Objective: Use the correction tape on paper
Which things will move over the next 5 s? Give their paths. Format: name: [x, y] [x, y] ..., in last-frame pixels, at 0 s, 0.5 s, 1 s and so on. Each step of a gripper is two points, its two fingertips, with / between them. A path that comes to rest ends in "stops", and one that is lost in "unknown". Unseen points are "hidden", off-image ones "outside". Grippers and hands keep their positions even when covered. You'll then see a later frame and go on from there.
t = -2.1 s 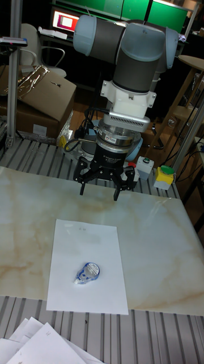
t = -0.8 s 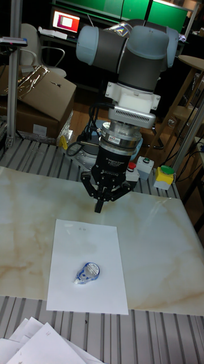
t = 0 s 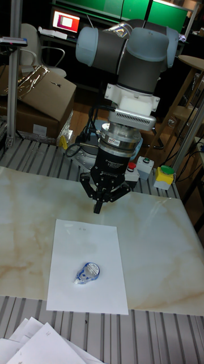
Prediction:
black two-finger gripper: [95, 212]/[98, 213] [97, 215]/[100, 216] [99, 217]/[102, 217] [99, 215]/[102, 216] [99, 214]/[101, 214] [97, 214]/[100, 214] [92, 220]/[101, 219] [90, 233]/[100, 230] [90, 248]/[95, 243] [89, 257]/[94, 250] [86, 261]/[94, 254]

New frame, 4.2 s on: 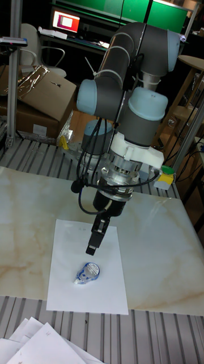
black two-finger gripper: [90, 254]/[94, 248] [88, 258]/[94, 252] [85, 263]/[93, 256] [86, 269]/[96, 262] [91, 279]/[101, 272] [96, 289]/[106, 282] [93, 288]/[103, 282] [91, 287]/[100, 281] [89, 286]/[99, 281] [91, 286]/[99, 281] [89, 283]/[97, 279]

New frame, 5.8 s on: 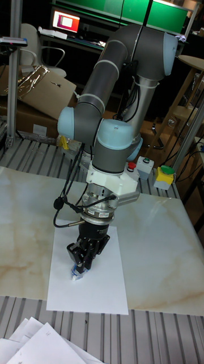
black two-finger gripper: [80, 272]/[88, 268] [73, 260]/[91, 253] [72, 259]/[96, 253] [74, 261]/[102, 257] [71, 265]/[98, 261] [67, 268]/[95, 266] [69, 271]/[95, 268] [70, 273]/[96, 271] [71, 274]/[97, 272] [72, 276]/[96, 273] [73, 277]/[93, 274]

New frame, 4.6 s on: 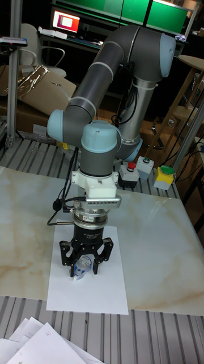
blue and clear correction tape dispenser: [82, 267] [83, 267] [82, 267] [79, 267] [74, 268] [68, 268] [67, 268] stops
black two-finger gripper: [72, 276]/[95, 273] [74, 277]/[92, 275] [74, 277]/[89, 275] [71, 277]/[86, 276] [66, 276]/[82, 275] [61, 276]/[78, 275] [68, 272]/[85, 271] [76, 269]/[94, 265] [76, 266]/[94, 263] [76, 264]/[94, 262] [74, 263]/[92, 261]

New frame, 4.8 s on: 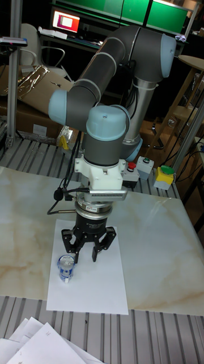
black two-finger gripper: [76, 263]/[94, 261] [71, 264]/[90, 261] [66, 265]/[86, 260] [65, 264]/[84, 260] [61, 265]/[81, 262] [55, 268]/[76, 265] [55, 269]/[76, 265] [55, 270]/[75, 265] [55, 271]/[75, 266] [55, 272]/[75, 266] [55, 273]/[75, 267]

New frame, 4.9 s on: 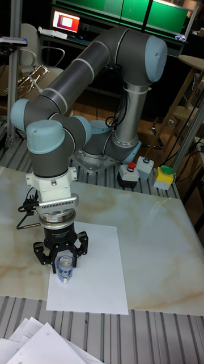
black two-finger gripper: [55, 273]/[75, 267] [55, 274]/[75, 268] [56, 274]/[76, 268] [57, 275]/[73, 268] [58, 275]/[70, 268] [57, 272]/[70, 266] [56, 270]/[72, 264] [56, 267]/[74, 261] [55, 268]/[74, 262] [55, 269]/[74, 262] [56, 270]/[75, 263]

